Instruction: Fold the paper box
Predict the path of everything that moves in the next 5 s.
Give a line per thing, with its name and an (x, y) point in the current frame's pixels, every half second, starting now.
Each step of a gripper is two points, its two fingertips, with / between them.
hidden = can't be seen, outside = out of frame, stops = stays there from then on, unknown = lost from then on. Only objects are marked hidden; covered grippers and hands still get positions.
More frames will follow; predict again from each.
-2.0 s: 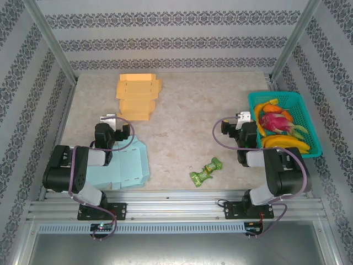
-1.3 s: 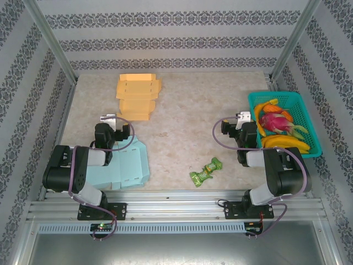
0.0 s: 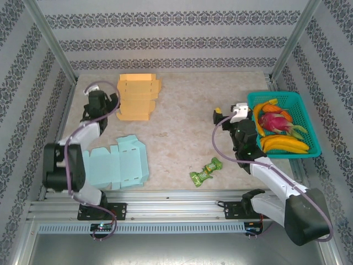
orange paper box: (138, 97) (138, 97) (141, 97) (154, 97) (167, 98) (178, 113) (185, 125) (186, 126) (187, 125) stops
robot's left gripper: (94, 105)/(112, 98) (110, 87)/(125, 84) (116, 92)/(124, 91) (127, 83)/(127, 83) (142, 84)/(142, 84) (159, 102)/(159, 102) (165, 114)/(165, 114) stops
robot's right gripper: (219, 108)/(240, 107) (207, 114)/(228, 109) (208, 115)/(229, 109) (208, 115)/(228, 110) (204, 115)/(224, 108) (194, 108)/(204, 93) (216, 117)/(221, 101) (212, 119)/(215, 108) (212, 113)/(215, 101) (210, 110)/(213, 101) (211, 110)/(212, 107)

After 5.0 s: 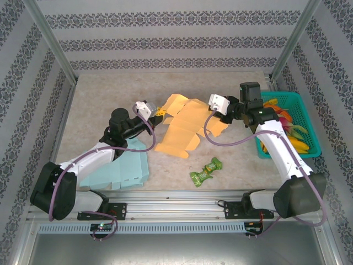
orange paper box: (188, 123) (192, 117) (191, 110) (190, 123) (189, 130) (189, 136) (189, 136) (188, 136) (187, 135) (187, 133) (186, 132)
robot's left gripper: (165, 112)/(165, 112) (162, 105)/(167, 111) (162, 105)/(167, 107) (168, 112)/(170, 113) (167, 111)/(168, 111) (175, 116)/(175, 116) (169, 111)/(169, 111) (167, 109)/(167, 109) (170, 109)/(170, 109) (179, 112)/(179, 112) (160, 123)/(160, 123)
robot's right gripper: (211, 110)/(212, 107) (218, 104)/(218, 104) (212, 97)/(212, 97) (206, 104)/(206, 104) (203, 108)/(203, 108) (202, 114)/(202, 114) stops

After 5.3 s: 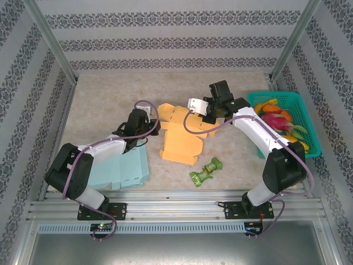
orange paper box: (186, 131) (185, 130) (184, 130) (183, 132) (181, 135) (180, 137) (181, 138) (183, 138) stops
robot's left gripper: (159, 123)/(159, 123) (170, 124)/(170, 124) (164, 128)/(164, 128) (152, 132)/(155, 133) (149, 131)/(152, 132) (147, 133)/(150, 133) (152, 133)/(155, 134) (157, 132)/(160, 133) (160, 133)/(164, 134) stops
robot's right gripper: (199, 113)/(199, 113) (199, 112)/(199, 112) (200, 115)/(200, 115) (195, 118)/(195, 118) (185, 111)/(185, 111) (184, 115)/(184, 115) (184, 117)/(184, 117) stops

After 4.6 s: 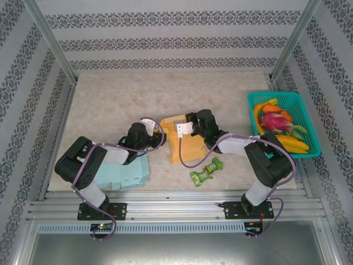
orange paper box: (185, 137) (184, 136) (184, 137) (186, 137) (187, 138) (186, 138) (186, 138) (183, 138) (180, 138) (178, 139) (178, 139)
robot's left gripper: (160, 132)/(166, 135) (159, 131)/(165, 133) (162, 130)/(168, 132) (166, 132)/(171, 134) (167, 131)/(173, 134) (167, 129)/(174, 131) (167, 129)/(174, 131) (166, 128)/(173, 130) (164, 126)/(164, 126) stops

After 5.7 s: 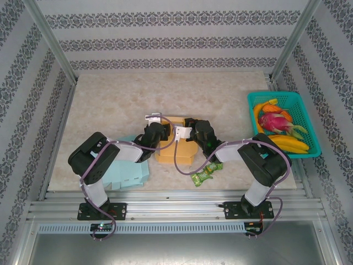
orange paper box: (176, 140) (175, 141) (174, 140) (175, 136) (175, 135) (175, 134) stops
robot's left gripper: (156, 124)/(166, 125) (159, 124)/(161, 124) (158, 124)/(159, 124) (158, 121)/(159, 121) (158, 120)/(159, 120) stops
robot's right gripper: (184, 121)/(184, 121) (183, 121)/(183, 121) (179, 127)/(184, 117) (187, 119)/(198, 114) (181, 119)/(193, 119) (182, 118)/(192, 120) (175, 114)/(183, 116) (185, 124)/(193, 125) (191, 127)/(200, 128) (186, 127)/(195, 127) (175, 126)/(184, 125)

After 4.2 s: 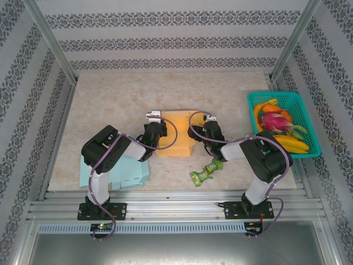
robot's left gripper: (159, 119)/(160, 119) (159, 119)/(160, 119) (160, 118)/(161, 118) (160, 118)/(161, 118) (162, 118)/(163, 118) (165, 119)/(166, 119) stops
robot's right gripper: (191, 127)/(201, 129) (177, 125)/(186, 125) (175, 127)/(184, 126) (182, 129)/(192, 126) (213, 126)/(226, 126) (200, 134)/(211, 132) (195, 133)/(205, 129) (199, 129)/(211, 126) (213, 135)/(224, 135) (202, 132)/(212, 131) (196, 132)/(204, 130)

